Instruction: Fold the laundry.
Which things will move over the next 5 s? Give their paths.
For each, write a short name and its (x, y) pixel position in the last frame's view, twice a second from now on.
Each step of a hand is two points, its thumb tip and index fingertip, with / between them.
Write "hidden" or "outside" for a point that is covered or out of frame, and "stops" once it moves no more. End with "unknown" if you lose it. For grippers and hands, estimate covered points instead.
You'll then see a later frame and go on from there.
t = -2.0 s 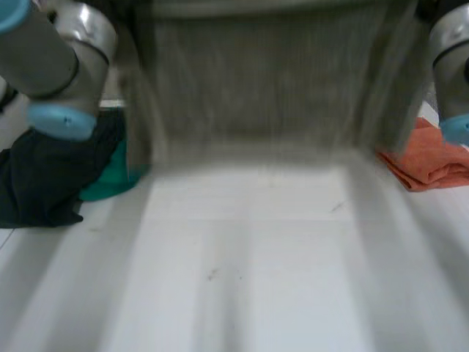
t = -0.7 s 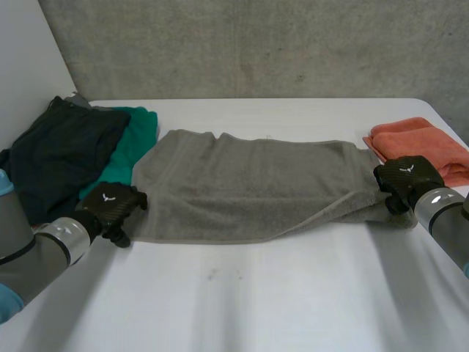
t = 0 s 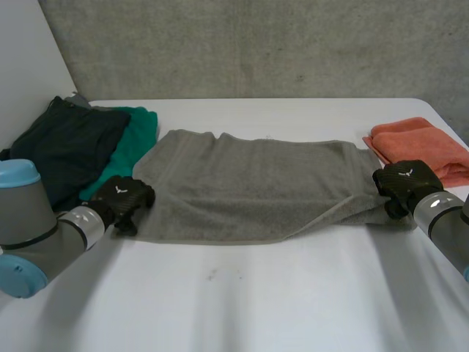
grey towel: (260, 188) (260, 188) (260, 188) (264, 180) (276, 161) (285, 146) (260, 170) (259, 184) (263, 197) (266, 211) (270, 225)
left robot hand: (133, 232)/(151, 202) (132, 243)/(150, 211) (134, 235)/(149, 205) (122, 210)/(137, 190) (126, 168)/(139, 151) (137, 134)/(147, 117) (130, 175)/(139, 157) (128, 199)/(139, 177) (120, 204)/(132, 182) (108, 199)/(120, 179) (96, 194)/(109, 176)
right robot hand: (392, 214)/(377, 185) (391, 215)/(377, 186) (390, 217)/(376, 188) (400, 205)/(385, 179) (414, 149)/(400, 124) (421, 101)/(409, 76) (391, 197)/(372, 170) (396, 207)/(375, 183) (412, 199)/(390, 175) (429, 194)/(404, 168) (447, 189)/(418, 161)

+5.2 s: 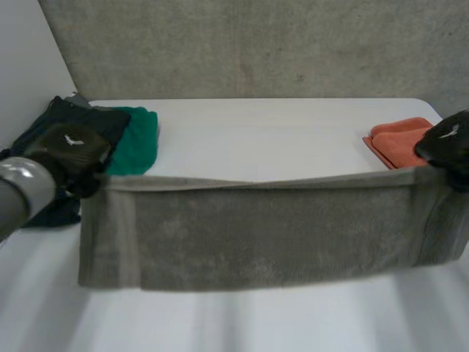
grey towel: (271, 230) (282, 31) (262, 153) (259, 214) (264, 210) (268, 205) (283, 209) (320, 219) (278, 219) (268, 220) (278, 221)
left robot hand: (92, 192)/(104, 175) outside (85, 200)/(102, 174) (103, 237)/(120, 210) (133, 185)/(146, 153) (146, 192)/(163, 140) (140, 213)/(161, 152) (135, 210)/(155, 146) (149, 202)/(171, 136) (187, 207)/(214, 137) (237, 234)/(267, 166)
right robot hand: (454, 187)/(424, 158) outside (432, 190)/(407, 161) (419, 237)/(394, 213) (395, 183)/(380, 153) (397, 192)/(380, 145) (420, 232)/(399, 184) (460, 202)/(447, 161) (312, 226)/(275, 178) (311, 223)/(276, 179) (344, 227)/(323, 195)

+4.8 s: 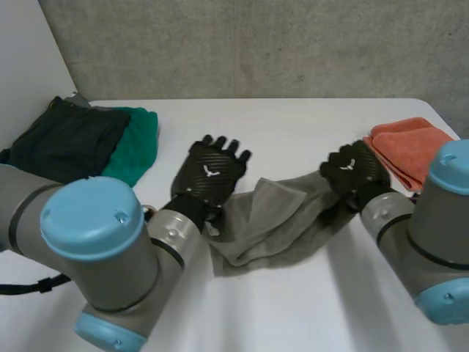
grey towel: (278, 221) (277, 221) (278, 224) (255, 218) (256, 228) (249, 230) (247, 230) (246, 229) (247, 219) (303, 165) (430, 87)
left robot hand: (217, 225)/(248, 153) (267, 248)/(296, 184) (208, 241)/(229, 174) (164, 224)/(181, 150) (232, 205)/(256, 134) (213, 247)/(232, 185) (204, 241)/(226, 180) (211, 231)/(239, 160) (217, 224)/(249, 148) (243, 199)/(286, 118) (284, 195)/(342, 109)
right robot hand: (344, 205)/(323, 173) (343, 260)/(322, 229) (355, 240)/(334, 207) (240, 253)/(211, 218) (295, 212)/(277, 138) (285, 240)/(263, 179) (290, 247)/(260, 191) (269, 270)/(238, 217) (265, 253)/(238, 213) (317, 176)/(294, 141) (456, 99)/(444, 70)

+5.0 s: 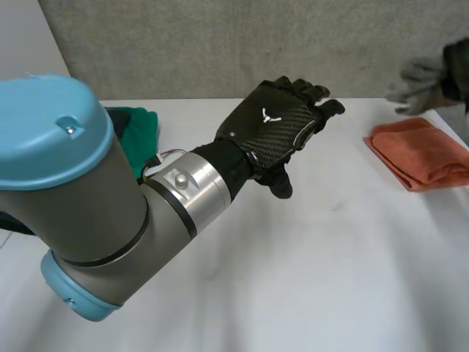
grey towel: (430, 87) (440, 134) (440, 141) stops
black shorts: (59, 163) (59, 163) (59, 163) (59, 163) (57, 160) (132, 147) (226, 214) (226, 214) (224, 206) (224, 195) (250, 212)
left robot hand: (284, 195)/(342, 109) (290, 220)/(347, 140) (288, 222)/(345, 142) (150, 131)/(174, 61) (95, 134)/(97, 102) (187, 132)/(199, 103) (199, 187)/(231, 119) (161, 315)/(183, 257) (183, 273)/(200, 233) (188, 226)/(204, 191) (181, 199)/(198, 163)
right robot hand: (456, 99)/(444, 70) (462, 150)/(458, 121) outside (353, 164)/(319, 102) (345, 239)/(304, 179) (377, 212)/(345, 147) (381, 202)/(350, 136) (336, 261)/(298, 216) (333, 251)/(300, 217) (342, 226)/(312, 197) (375, 197)/(339, 166)

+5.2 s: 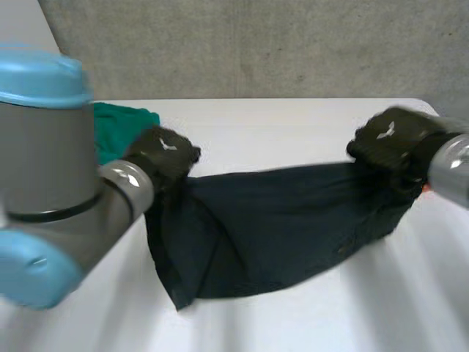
black shorts: (267, 226) (264, 201) (261, 175) (264, 206) (267, 247) (267, 246) (267, 245) (267, 244) (266, 243) (269, 240) (279, 226)
left robot hand: (178, 194)/(196, 160) (181, 204)/(199, 171) (184, 214)/(202, 182) (175, 252)/(197, 205) (170, 273)/(196, 217) (184, 241)/(206, 202) (189, 221)/(205, 193) (175, 234)/(190, 197) (159, 277)/(183, 219) (163, 306)/(187, 264) (194, 203)/(210, 162)
right robot hand: (392, 187)/(352, 154) (373, 197)/(338, 166) (354, 207)/(324, 177) (363, 256)/(333, 224) (380, 299)/(346, 265) (377, 296)/(344, 262) (375, 290)/(342, 256) (373, 281)/(340, 246) (373, 275)/(340, 238) (375, 267)/(345, 230) (373, 218)/(345, 189)

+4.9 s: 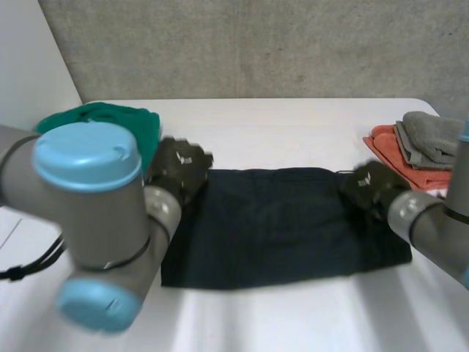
black shorts: (278, 227) (282, 220) (286, 213) (289, 205) (278, 211) (267, 218) (265, 219) (265, 221) (262, 221) (259, 210) (286, 163)
left robot hand: (194, 202)/(210, 163) (193, 206)/(209, 157) (192, 211)/(209, 152) (191, 216)/(209, 146) (207, 194)/(228, 127) (224, 172)/(248, 108) (227, 221)/(245, 161) (226, 194)/(248, 133) (232, 197)/(262, 126) (236, 205)/(270, 130) (245, 190)/(281, 108)
right robot hand: (370, 219)/(342, 189) (382, 217)/(358, 188) (395, 216)/(373, 186) (407, 214)/(388, 185) (363, 201)/(343, 153) (319, 188)/(297, 121) (311, 223)/(285, 167) (322, 215)/(293, 153) (307, 242)/(276, 185) (292, 246)/(267, 207) (317, 170)/(293, 132)

